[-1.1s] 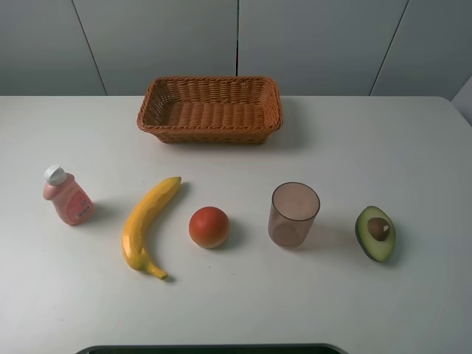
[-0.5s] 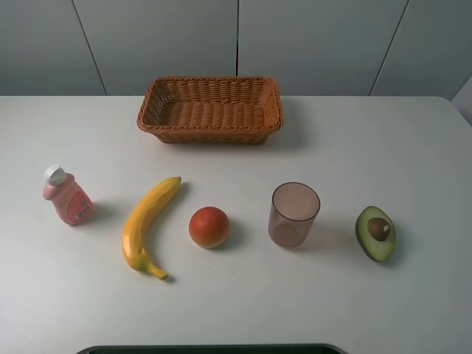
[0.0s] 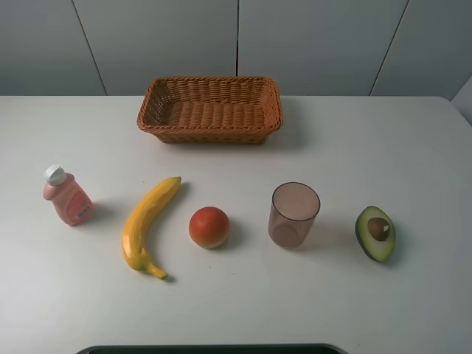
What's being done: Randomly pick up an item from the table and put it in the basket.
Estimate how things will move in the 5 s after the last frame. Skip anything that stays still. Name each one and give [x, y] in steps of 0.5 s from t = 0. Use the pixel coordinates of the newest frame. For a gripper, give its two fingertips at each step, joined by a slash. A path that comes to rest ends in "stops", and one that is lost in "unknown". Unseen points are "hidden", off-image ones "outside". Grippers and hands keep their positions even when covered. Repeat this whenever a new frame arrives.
halved avocado with pit: [375, 233] [375, 233] [375, 233] [375, 233] [375, 233] [375, 233] [375, 233] [376, 233] [378, 234] [379, 146] [310, 39]
black robot gripper: outside outside outside outside [410, 163]/[471, 161] [387, 188]/[447, 187] [355, 225]/[413, 225] [350, 242]/[403, 242] [355, 241]/[398, 241] [356, 152]/[399, 152] [289, 43]/[329, 40]

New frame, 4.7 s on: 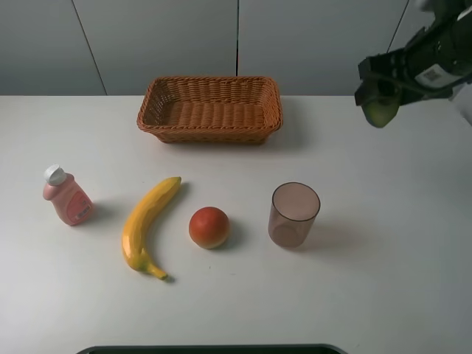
halved avocado with pit: [380, 100] [274, 11] [250, 74] [244, 103] [244, 108] stops
black robot gripper: [357, 105]/[400, 105] [254, 15]/[292, 10] [233, 78]/[265, 73] [224, 96]/[259, 88] [233, 51]/[280, 38] outside outside outside outside outside outside

